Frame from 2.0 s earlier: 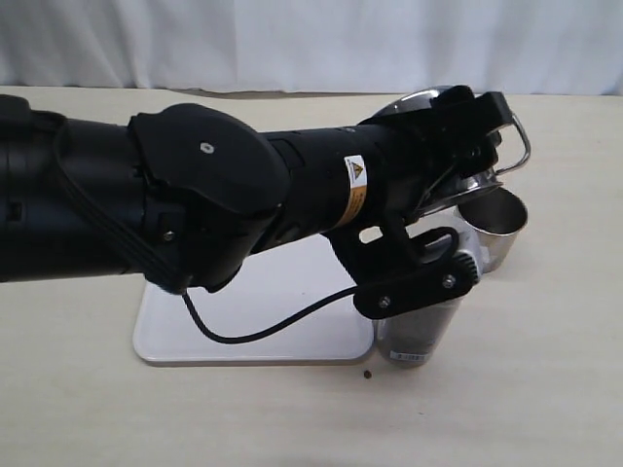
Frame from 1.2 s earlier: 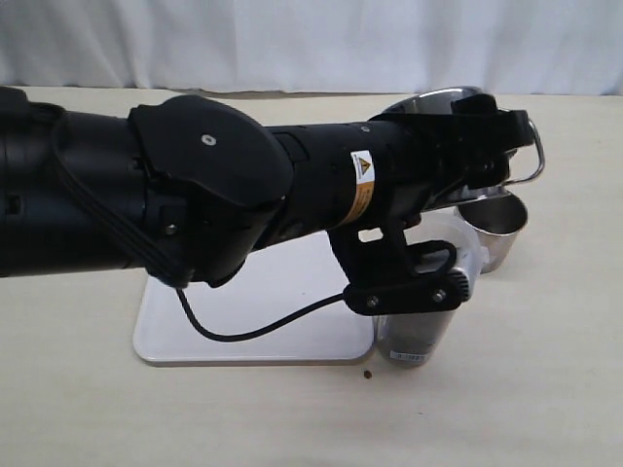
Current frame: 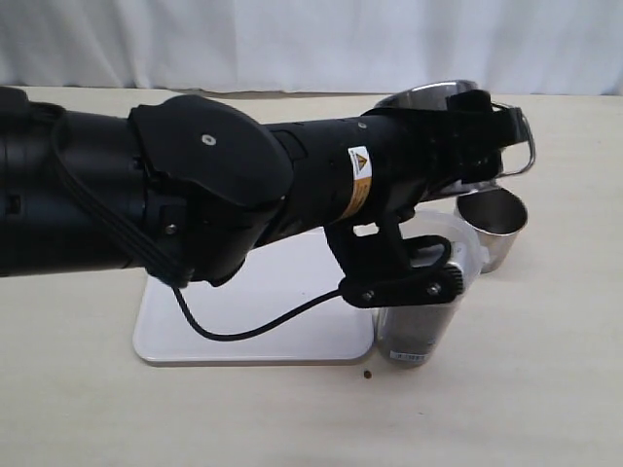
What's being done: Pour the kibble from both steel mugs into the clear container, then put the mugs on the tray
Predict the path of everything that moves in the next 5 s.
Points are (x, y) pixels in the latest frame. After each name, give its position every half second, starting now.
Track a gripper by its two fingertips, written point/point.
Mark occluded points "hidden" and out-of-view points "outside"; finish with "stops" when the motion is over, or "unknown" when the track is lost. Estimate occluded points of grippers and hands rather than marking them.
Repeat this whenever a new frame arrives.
steel mug: (448, 142) (453, 138) (378, 76) (315, 107) (254, 161) (193, 216) (192, 233) (200, 240) (195, 246) stops
robot's left gripper: (490, 135)/(418, 155) (483, 111)/(433, 172) (376, 6)/(388, 93) (174, 86)/(216, 132) (180, 198)/(208, 236) (189, 213)/(214, 248) (212, 217)/(232, 253) (213, 217)/(233, 252) (211, 215)/(235, 255) (206, 220)/(226, 261) (173, 210)/(188, 252)

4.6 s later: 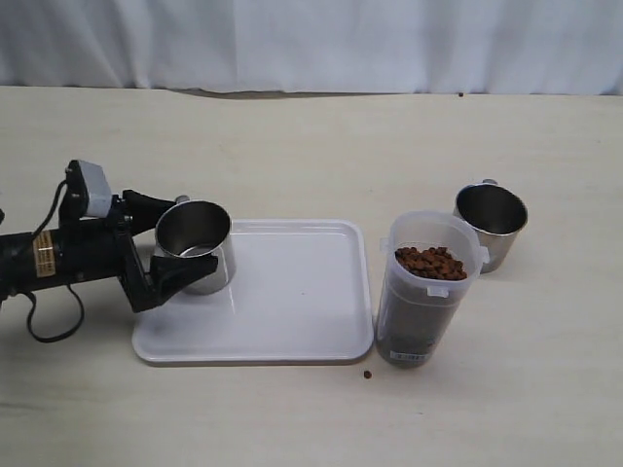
robot's left gripper: (196, 214)/(216, 254) (172, 207)/(188, 248) (143, 105)/(148, 114) outside outside outside outside outside outside outside outside

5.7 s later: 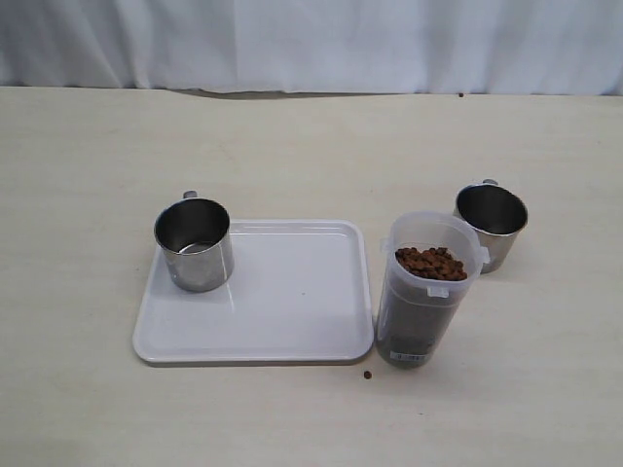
steel mug: (490, 226) (490, 226) (490, 226) (490, 226) (490, 226) (490, 226) (490, 226) (488, 223) (490, 216) (469, 194) (407, 150)
robot's right gripper: outside outside outside (583, 302)/(588, 303) (523, 281)/(528, 281) (484, 271)/(533, 261) (476, 242)/(527, 232) (454, 219)/(498, 211) (456, 217)/(495, 210) (487, 159)/(535, 149) (508, 75)/(561, 65)

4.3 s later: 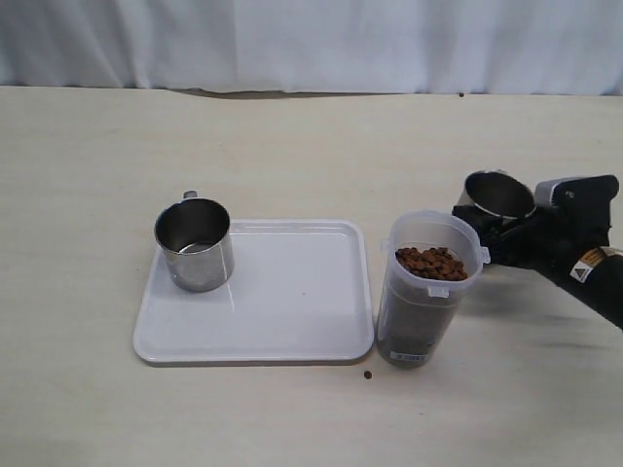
steel mug: (494, 212) (431, 168) (369, 123) (312, 110) (263, 144) (303, 126) (324, 135) (317, 183) (297, 210) (292, 223) (291, 233)
robot's right gripper: (463, 208)/(505, 200) (515, 106)/(568, 96) (389, 84)/(441, 61) (252, 146)/(304, 114) (233, 153)/(282, 120) (325, 111)/(354, 78) (304, 155)/(312, 120) (304, 200)/(311, 167) (280, 220)/(286, 186) (278, 231)/(283, 197) (281, 248)/(282, 211)

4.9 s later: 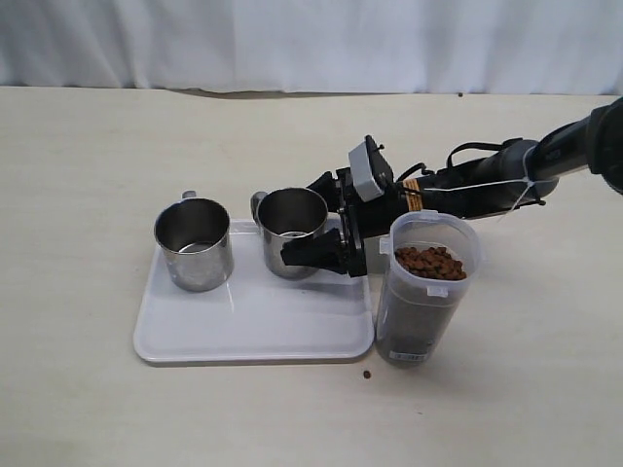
robot's right gripper: (281, 247)/(282, 210) (282, 250)/(282, 212) (282, 250)/(282, 213) (283, 257)/(282, 214) (283, 243)/(282, 200) (285, 239)/(283, 197) (285, 237)/(283, 194) (284, 198)/(282, 151) (380, 44)/(381, 43) (391, 100)/(392, 99) (451, 66)/(454, 66)

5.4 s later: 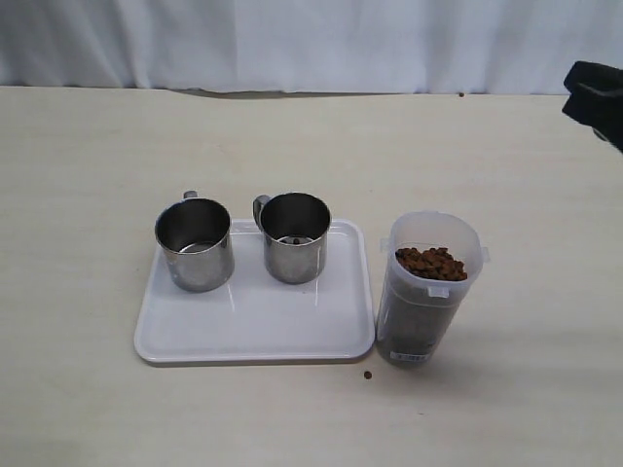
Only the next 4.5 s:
robot's right gripper: (577, 68)/(581, 68) (591, 59)/(596, 60) outside outside outside outside outside stops

